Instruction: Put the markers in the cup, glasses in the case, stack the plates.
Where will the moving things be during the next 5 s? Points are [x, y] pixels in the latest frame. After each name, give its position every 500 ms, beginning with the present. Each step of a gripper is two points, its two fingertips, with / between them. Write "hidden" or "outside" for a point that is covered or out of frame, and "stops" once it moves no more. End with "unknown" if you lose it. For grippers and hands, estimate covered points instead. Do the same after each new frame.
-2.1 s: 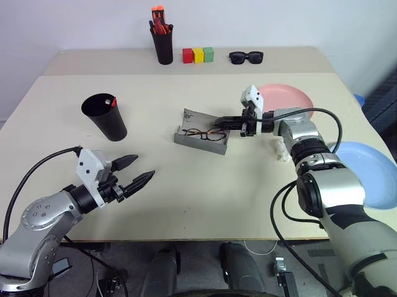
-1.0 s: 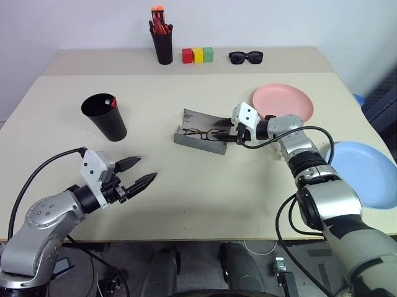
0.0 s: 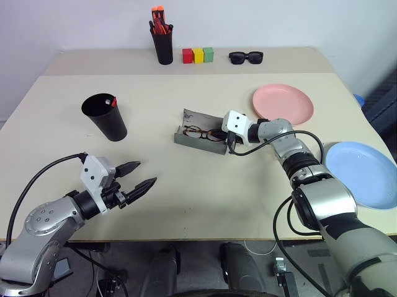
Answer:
tortoiseshell eyeglasses: [205, 133] [202, 123] [226, 133] [254, 197] [247, 217] [238, 214] [235, 207] [236, 207] [236, 207] [236, 207] [232, 205]
left gripper: [141, 163]/[157, 178] [140, 161]/[157, 176] [141, 160]/[158, 176] [146, 163]/[161, 178] [141, 173]/[157, 188] [137, 176]/[154, 191] [141, 169]/[158, 184] [159, 155]/[171, 173] [177, 161]/[182, 182] [172, 179]/[172, 204] [173, 181]/[171, 207]
right gripper: [211, 132]/[210, 134] [210, 122]/[209, 125] [237, 132]/[235, 135] [265, 192]/[264, 195] [257, 210]/[256, 213] [248, 206]/[248, 211] [243, 167]/[244, 174] [251, 158]/[245, 169] [250, 183]/[245, 197] [237, 194]/[235, 210] [234, 200]/[233, 208]

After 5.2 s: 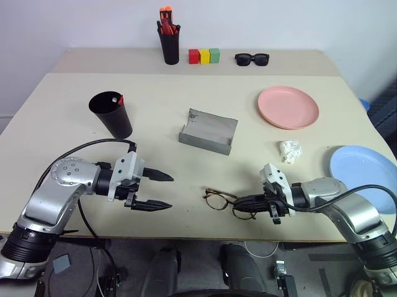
tortoiseshell eyeglasses: [230, 204] [234, 153] [217, 119] [205, 128] [204, 134] [209, 134] stops
left gripper: [174, 180]/[172, 206] [177, 181]/[177, 206] [173, 174]/[179, 198] [163, 176]/[172, 199] [160, 168]/[172, 189] [169, 92]/[173, 95] [183, 94]/[187, 97] [195, 96]/[198, 98] [202, 102]/[204, 104] [204, 108]/[206, 111] [197, 110]/[199, 113]
right gripper: [233, 202]/[233, 207] [239, 154]/[238, 157] [220, 120]/[218, 123] [208, 128]/[207, 132] [210, 125]/[205, 140] [259, 150]/[245, 168] [277, 152]/[257, 169] [291, 153]/[266, 169] [287, 149]/[262, 166] [282, 147]/[259, 164] [276, 147]/[255, 164]

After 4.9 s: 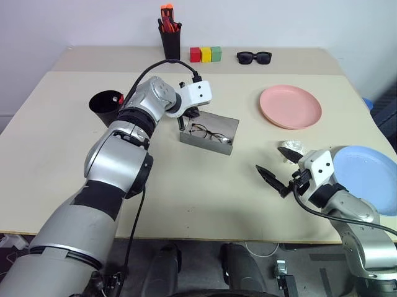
gray glasses case: [209, 132] [209, 132] [209, 132] [209, 132] [209, 132] [208, 136] [206, 145] [205, 150] stops
left gripper: [198, 113]/[199, 116] [195, 99]/[196, 102] [200, 103]/[201, 106] [203, 106]/[204, 109] [205, 109]/[206, 112] [205, 115]/[206, 118] [207, 123]/[209, 126] [222, 94]/[225, 99] [230, 122]/[231, 152] [226, 143]/[223, 180] [219, 150]/[215, 187]
right gripper: [277, 147]/[256, 165] [273, 145]/[252, 163] [273, 147]/[253, 165] [272, 147]/[253, 165] [273, 149]/[254, 167] [274, 148]/[254, 166] [281, 145]/[260, 163] [310, 146]/[286, 162] [350, 166]/[321, 178] [349, 179]/[322, 187] [346, 176]/[332, 179]

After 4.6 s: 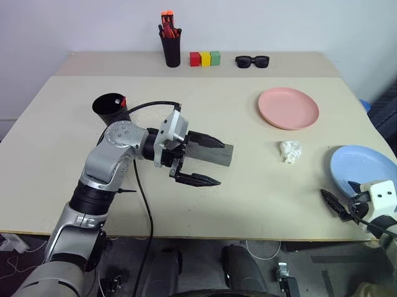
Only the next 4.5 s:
blue plate: [368, 179] [372, 175] [330, 117] [304, 105] [290, 105] [289, 105] [287, 104] [287, 104] [285, 103] [290, 105]
crumpled white tissue: [291, 152] [291, 152] [291, 152] [291, 152] [291, 152] [289, 135] [287, 115] [287, 94] [285, 111] [288, 114]
left gripper: [225, 146]/[221, 183] [218, 151]/[214, 188] [216, 146]/[217, 181] [210, 141]/[217, 175] [205, 138]/[215, 170] [205, 138]/[215, 169] [204, 138]/[214, 168] [202, 135]/[213, 166] [194, 127]/[210, 155] [145, 132]/[168, 149]
right gripper: [347, 181]/[320, 189] [345, 175]/[335, 177] [308, 124]/[301, 126] [300, 108]/[286, 116] [311, 97]/[284, 114] [309, 110]/[287, 121] [298, 106]/[282, 111] [290, 97]/[280, 97] [289, 104]/[270, 107] [292, 132]/[270, 147]

